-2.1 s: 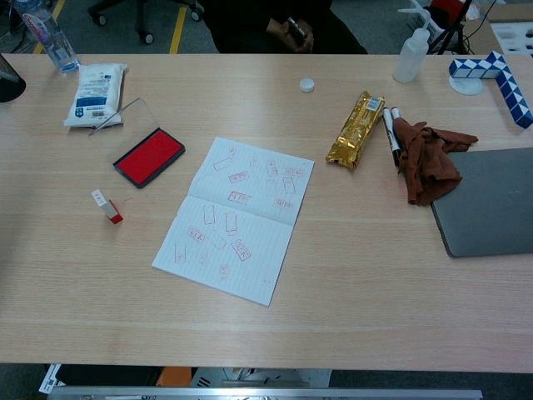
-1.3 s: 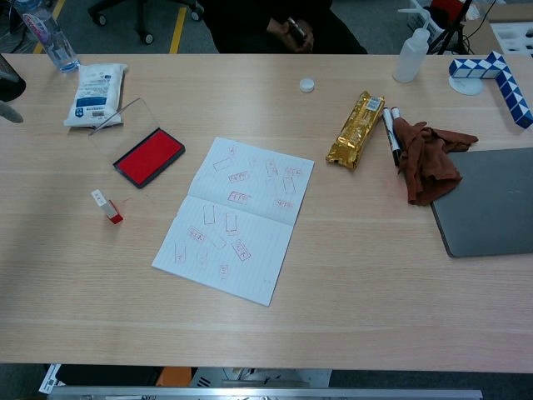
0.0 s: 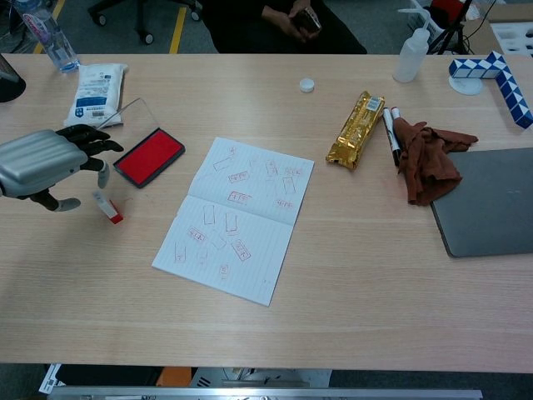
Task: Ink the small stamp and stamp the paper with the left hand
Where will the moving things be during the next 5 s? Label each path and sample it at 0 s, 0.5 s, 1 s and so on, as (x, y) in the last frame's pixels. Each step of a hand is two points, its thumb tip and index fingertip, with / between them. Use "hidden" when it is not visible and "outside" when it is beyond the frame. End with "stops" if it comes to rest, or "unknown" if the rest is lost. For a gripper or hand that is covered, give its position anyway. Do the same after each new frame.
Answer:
small white and red stamp: (107, 207) (107, 207) (107, 208) (108, 209) (113, 206) (119, 196) (149, 163) (151, 149) (145, 147) stops
left robot hand: (79, 202)/(102, 187) (84, 206)/(103, 193) (91, 211)/(106, 200) (99, 208)/(109, 202) (106, 204)/(113, 201) (112, 195)/(120, 191) (142, 161)/(150, 157) (147, 147)/(154, 144) (141, 146)/(148, 144) stops

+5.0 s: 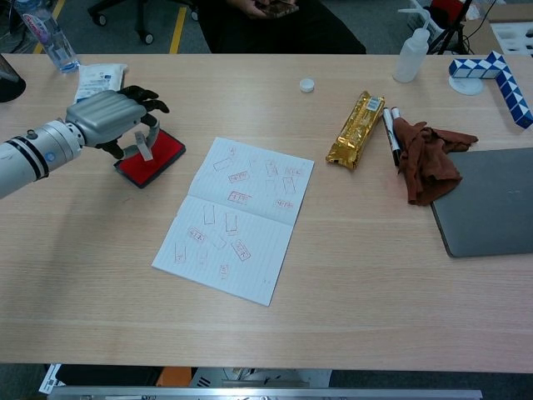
small white and red stamp: (145, 149) (169, 173) (200, 200) (232, 214) (245, 212) (244, 215) (243, 217) (247, 217) (249, 216) (250, 215) (247, 208)
left robot hand: (142, 148)/(148, 146) (163, 171)/(172, 169) (193, 198)/(202, 196) (227, 211)/(235, 211) (241, 210)/(249, 209) (240, 215)/(248, 213) (240, 218)/(248, 217) (243, 218)/(252, 217) (246, 217)/(254, 216) (247, 216)/(255, 215) (243, 208)/(252, 208)

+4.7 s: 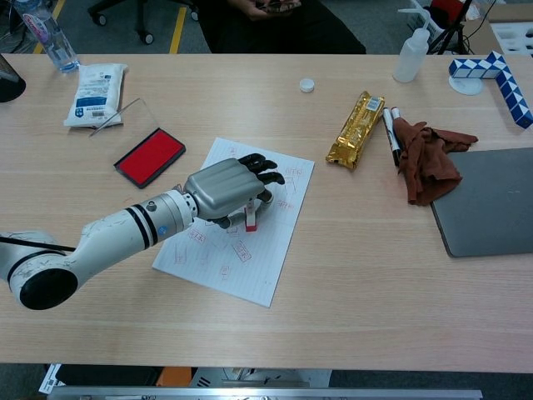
small white and red stamp: (251, 215) (244, 203) (198, 191) (157, 184) (142, 190) (137, 193) (135, 196) (140, 198) stops
left robot hand: (247, 216)/(256, 215) (241, 203)/(249, 203) (194, 192)/(202, 191) (152, 185)/(161, 183) (138, 191)/(146, 189) (134, 194)/(142, 192) (132, 197)/(140, 194) (131, 196)/(153, 173) (101, 172)/(128, 132) (57, 138)/(77, 88) outside

